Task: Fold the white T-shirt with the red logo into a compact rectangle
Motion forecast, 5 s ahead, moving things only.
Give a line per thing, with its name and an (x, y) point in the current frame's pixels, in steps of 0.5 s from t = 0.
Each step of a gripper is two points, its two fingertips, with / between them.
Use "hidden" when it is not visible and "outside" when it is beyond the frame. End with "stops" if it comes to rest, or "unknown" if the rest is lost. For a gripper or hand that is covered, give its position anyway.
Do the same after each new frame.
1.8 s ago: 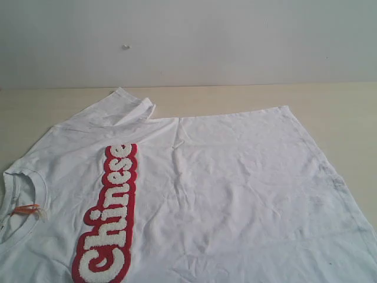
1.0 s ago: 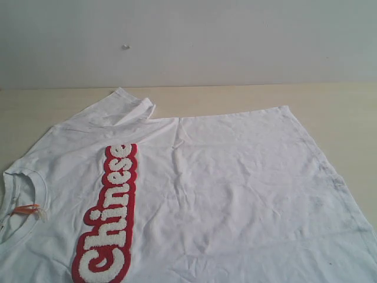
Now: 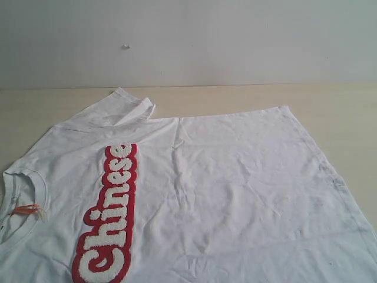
robot's left gripper: outside outside outside (11, 175)/(3, 219) (23, 160)/(17, 206) (23, 181)/(3, 228) (24, 188)/outside (10, 189)/outside (20, 185)/outside (18, 191)/outside (17, 190)/outside
robot's right gripper: outside outside (343, 121)/(349, 118) (333, 117)/(346, 109) (333, 116)/(345, 107) (331, 117)/(344, 108) (324, 122)/(333, 112) (316, 125)/(328, 103) (315, 125)/(326, 102) (315, 126)/(325, 103) (305, 152)/(310, 130)

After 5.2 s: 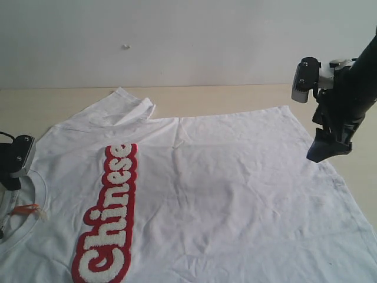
robot's right gripper: (308, 157)/(314, 125) (337, 174)/(329, 129) (340, 200)/(320, 159) (339, 191)/(322, 152) (338, 195)/(320, 157) (333, 192)/(316, 154) (333, 193)/(316, 155) (331, 193)/(317, 155) (330, 192)/(317, 155) (330, 192)/(317, 155) (334, 185)/(326, 166)

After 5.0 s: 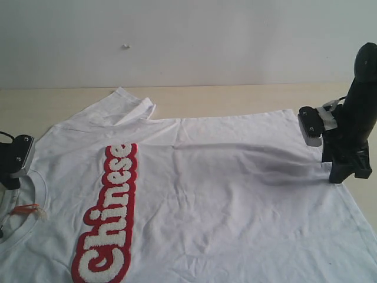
white T-shirt with red logo: (185, 202) (184, 203) (184, 203) (184, 203) (184, 205) (167, 186) (150, 167) (141, 138) (147, 101) (151, 117) (143, 164)
robot's left gripper: (16, 190)/outside (15, 190)/outside (17, 191)/outside (18, 196)/outside (11, 219)/(6, 232) (3, 214)/(2, 218) outside outside outside outside outside
robot's right gripper: (334, 185)/(326, 166) (334, 184)/(334, 183) (334, 185)/(334, 183) (335, 185)/(334, 184) (334, 185)/(333, 184) (330, 183)/(330, 182) (331, 133)/(331, 132) (333, 82)/(333, 80) (347, 36)/(347, 35) (350, 26)/(351, 24) (328, 122)/(328, 121)

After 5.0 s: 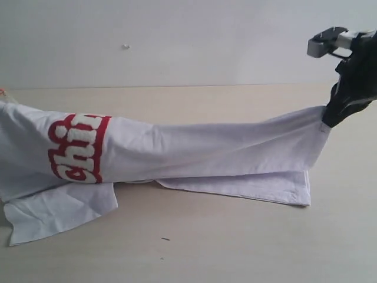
white T-shirt with red logo: (143, 164) (143, 146) (142, 151) (141, 154) (141, 153) stops
robot's left gripper: outside (4, 67)/(20, 90) (44, 111)/(44, 111) (78, 140)/(79, 140) (75, 125)/(76, 125) (116, 120)/(117, 120) (95, 122)/(96, 122) (89, 126)/(89, 127) (70, 139)/(71, 139) (67, 139)/(68, 140) (75, 174)/(76, 174)
robot's right gripper: (328, 122)/(328, 121) (306, 82)/(319, 69) (292, 97)/(292, 97) (262, 135)/(263, 135) (274, 122)/(274, 121) (213, 121)/(213, 121) (231, 116)/(232, 116) (248, 112)/(248, 112) (249, 97)/(249, 97) (246, 92)/(246, 92) (265, 90)/(266, 90)

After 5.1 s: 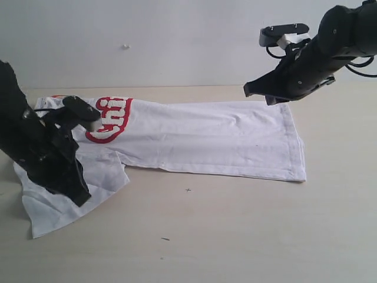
white T-shirt with red logo: (142, 150) (142, 150) (141, 151) (156, 142) (162, 138) (165, 136) stops
robot's left gripper: (83, 193)/(84, 193) (83, 193)/(104, 216) (88, 206)/(89, 208) (73, 159)/(74, 162) (99, 126)/(98, 129) (114, 107)/(114, 110) (111, 100)/(113, 118) (100, 109)/(102, 113) (103, 101)/(114, 119) (110, 107)/(119, 120) (116, 108)/(124, 127)
robot's right gripper: (268, 102)/(268, 102) (272, 131)/(272, 131) (272, 129)/(273, 129) (273, 129)/(273, 129) (272, 126)/(272, 126) (270, 116)/(270, 116) (270, 116)/(270, 116) (270, 116)/(270, 116) (270, 116)/(270, 116) (270, 113)/(270, 113) (269, 112)/(269, 111)

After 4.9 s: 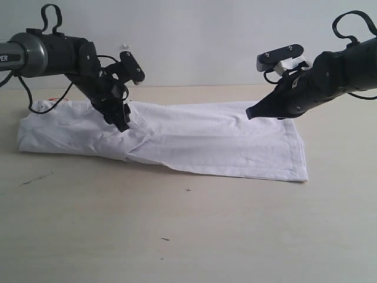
white T-shirt with red logo: (166, 136) (164, 131) (164, 131) (164, 131) (154, 137) (141, 149) (145, 150) (161, 154) stops
robot's left gripper: (117, 107)/(126, 124) (115, 115)/(118, 123) (119, 91)/(127, 108) (68, 133)/(69, 133) (58, 163)/(59, 163) (44, 144)/(44, 144) (59, 139)/(59, 139) (33, 163)/(33, 163) (31, 135)/(31, 135) outside/(10, 140) outside/(21, 147)
robot's right gripper: (269, 112)/(270, 112) (269, 110)/(269, 110) (269, 109)/(269, 109) (272, 123)/(272, 122) (273, 136)/(273, 136) (270, 136)/(270, 136) (272, 157)/(272, 156) (297, 158)/(297, 158) (279, 133)/(279, 133) (270, 136)/(270, 136) (271, 140)/(271, 140)

